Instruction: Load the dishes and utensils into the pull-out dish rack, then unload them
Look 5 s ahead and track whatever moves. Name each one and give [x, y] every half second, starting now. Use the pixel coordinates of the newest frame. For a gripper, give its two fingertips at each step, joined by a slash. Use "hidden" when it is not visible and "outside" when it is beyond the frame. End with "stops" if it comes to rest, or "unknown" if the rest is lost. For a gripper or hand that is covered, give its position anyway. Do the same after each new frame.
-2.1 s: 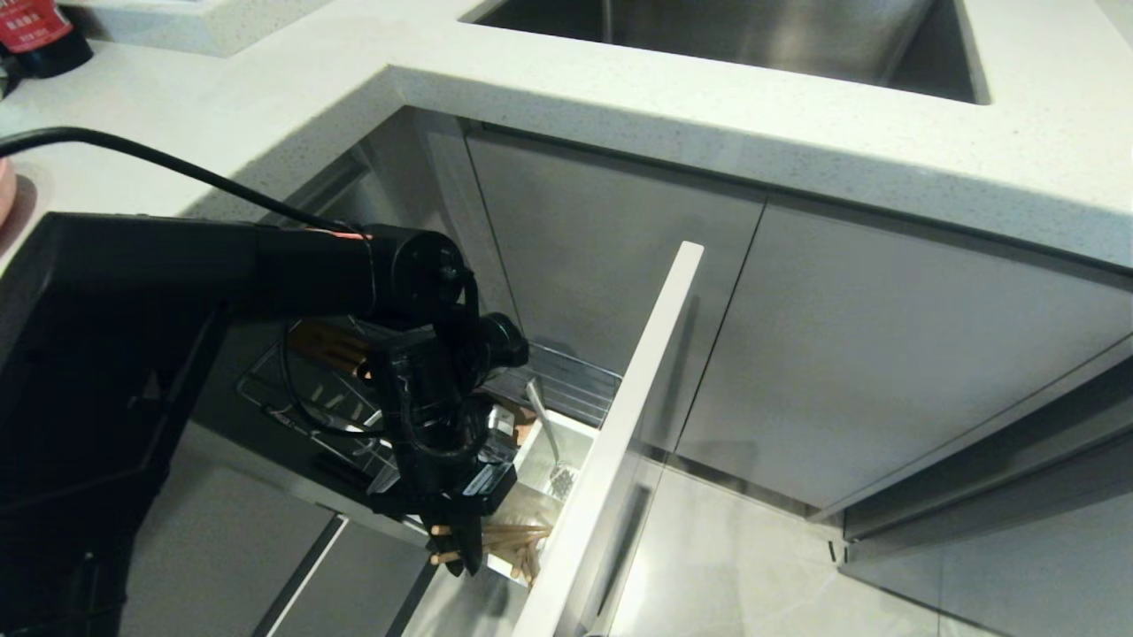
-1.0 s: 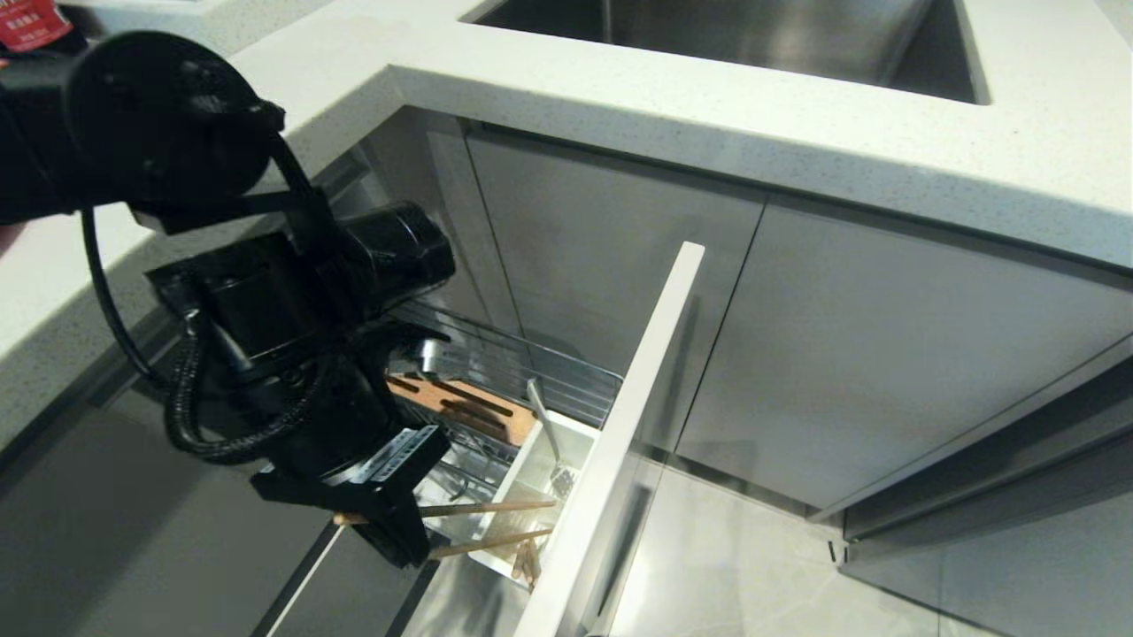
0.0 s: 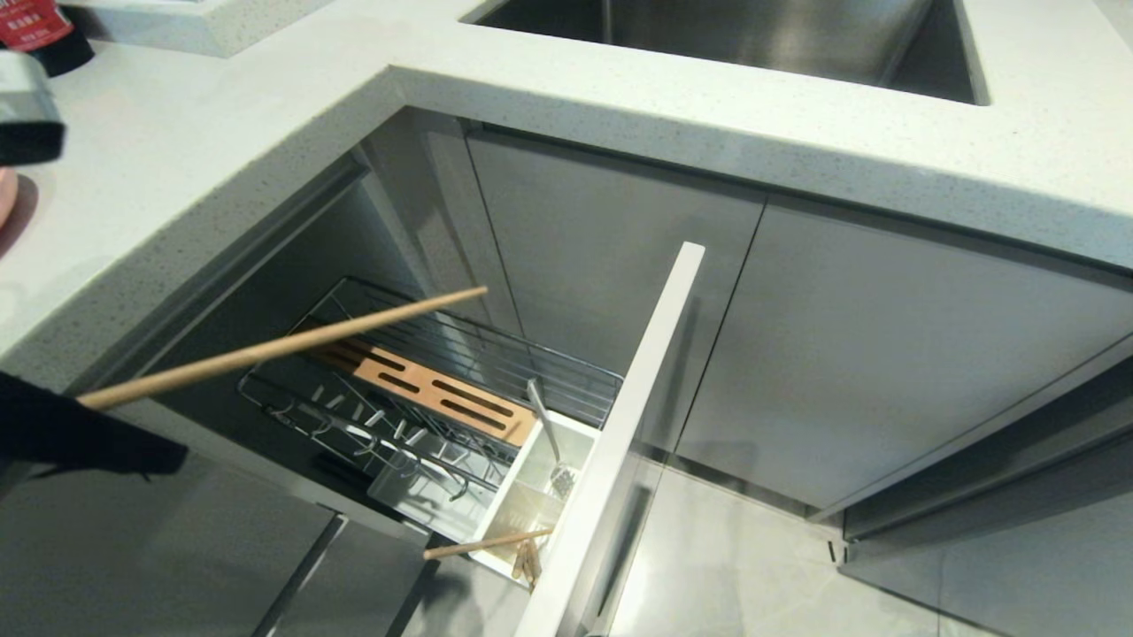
robot's left gripper: [155, 466]/[159, 469] outside outside outside outside outside outside outside outside outside outside

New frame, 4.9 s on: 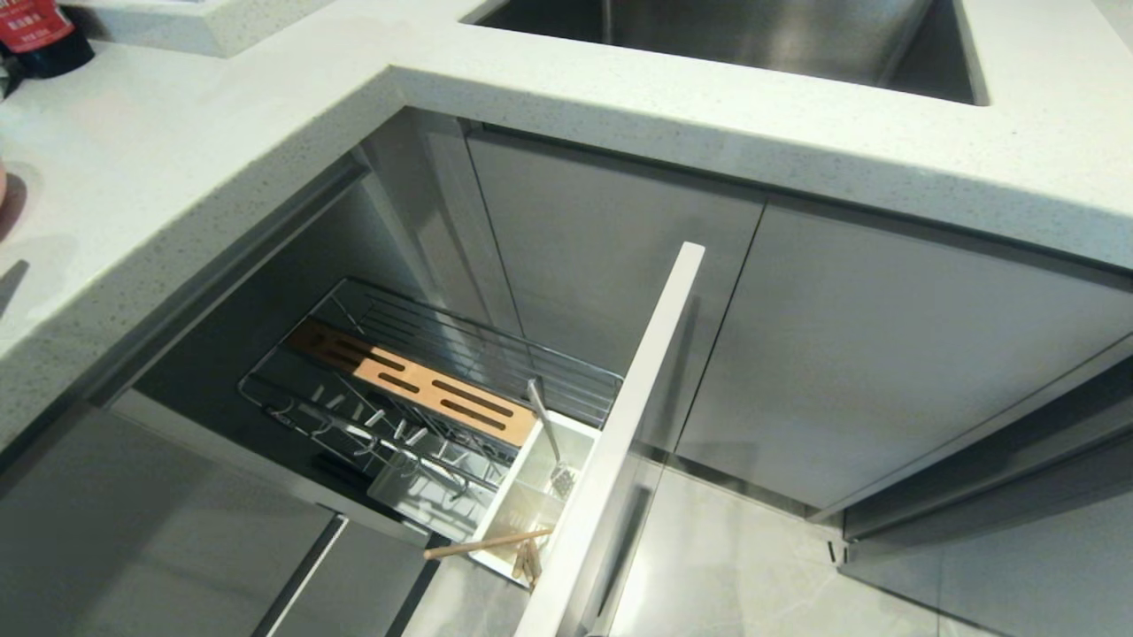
robot's left gripper: outside outside outside outside [215, 113]/[217, 112] [346, 399]/[348, 400] [324, 488]/[396, 518] [351, 528]/[443, 576] [372, 555]/[460, 613] [399, 562]/[489, 609] [423, 569]/[476, 596]

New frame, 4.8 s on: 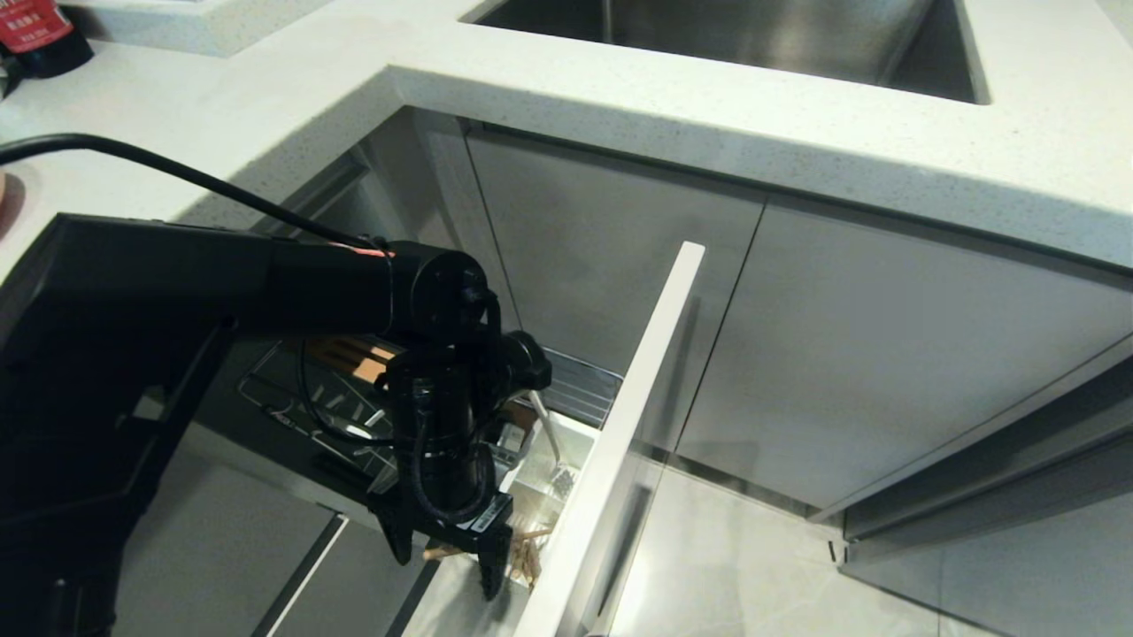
wooden chopstick: [487, 543] [489, 540] [477, 531] [444, 515] [411, 499] [309, 418] [185, 235] [92, 46] hidden hidden hidden
robot's left gripper: [408, 567]/[485, 606] [457, 582]/[459, 583] [459, 578]/[462, 580] [418, 580]/[422, 582] [359, 549]/[363, 551] [227, 501]/[231, 503] [148, 272]/[151, 270] [17, 92]/[21, 87] outside outside outside

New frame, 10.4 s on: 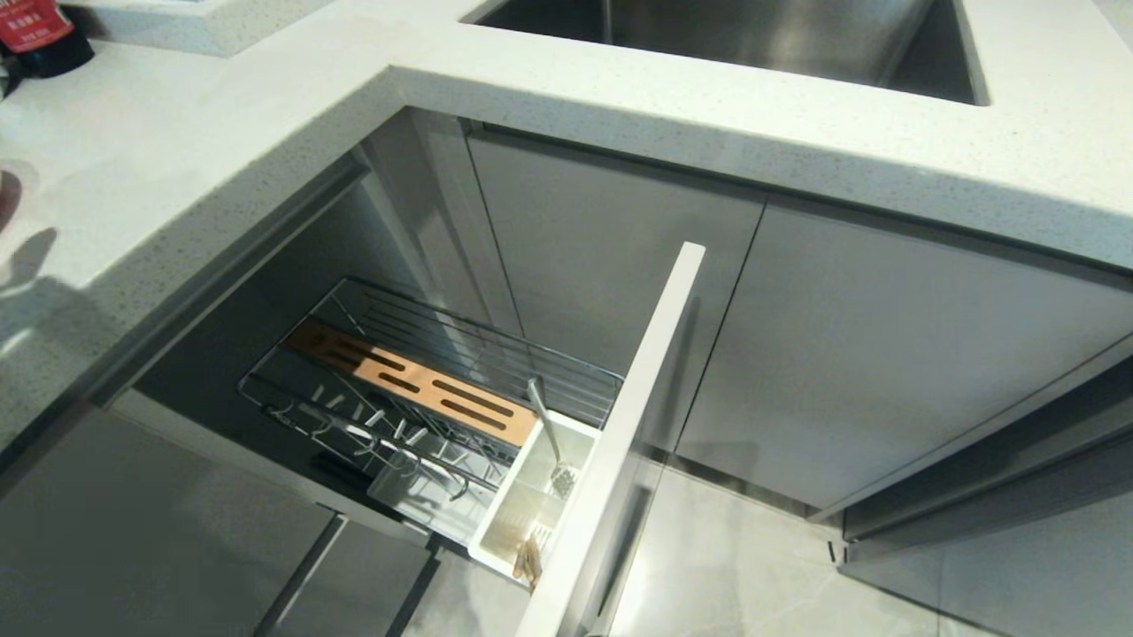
pull-out dish rack drawer: [499, 446] [499, 446] [499, 446] [499, 446] [499, 446] [499, 446] [489, 441] [461, 426] [425, 406] [397, 392] [368, 377]
robot's left gripper: outside [297, 110]/[299, 108] [519, 250]/[521, 249] [593, 352]/[595, 351] [643, 470]/[646, 470] [649, 502]/[651, 503] [632, 484]/[634, 485] [583, 456]/[585, 457] [537, 420]/[539, 420] [498, 391]/[500, 391] [448, 360]/[450, 361]

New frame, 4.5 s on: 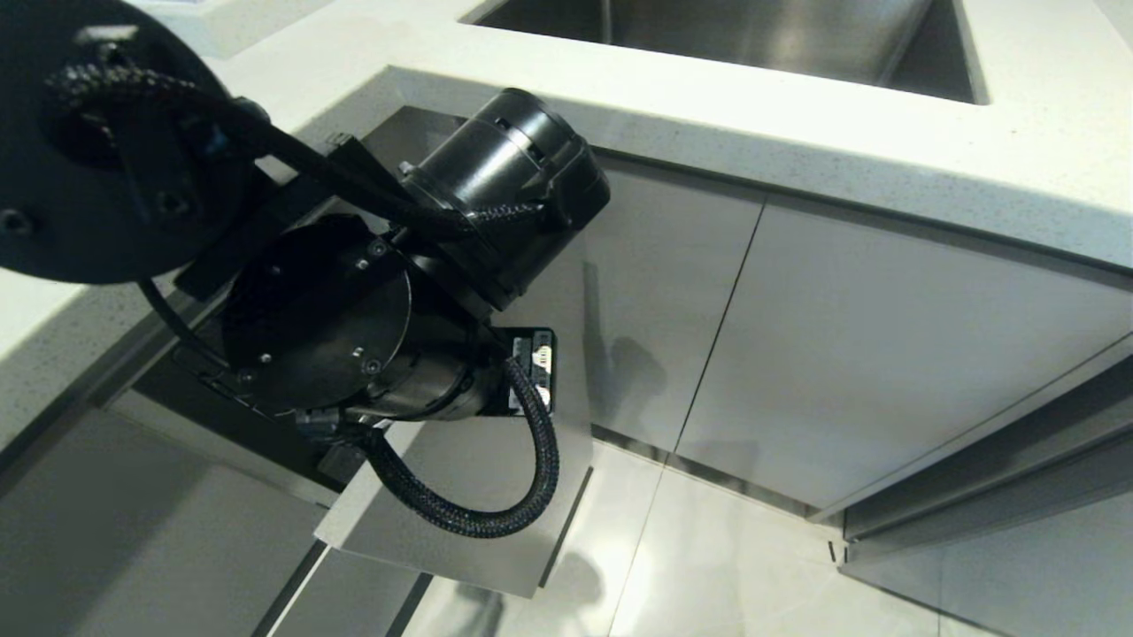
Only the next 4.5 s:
pull-out dish rack drawer: [395, 391] [367, 376] [346, 366] [326, 356] [318, 352] stops
robot's left gripper: [495, 389]/[497, 389] [444, 358]/[446, 359] [378, 332]/[380, 332] [334, 312]/[336, 312] [325, 308]/[327, 308] [332, 310]/[334, 310] [287, 251]/[289, 251] outside outside outside

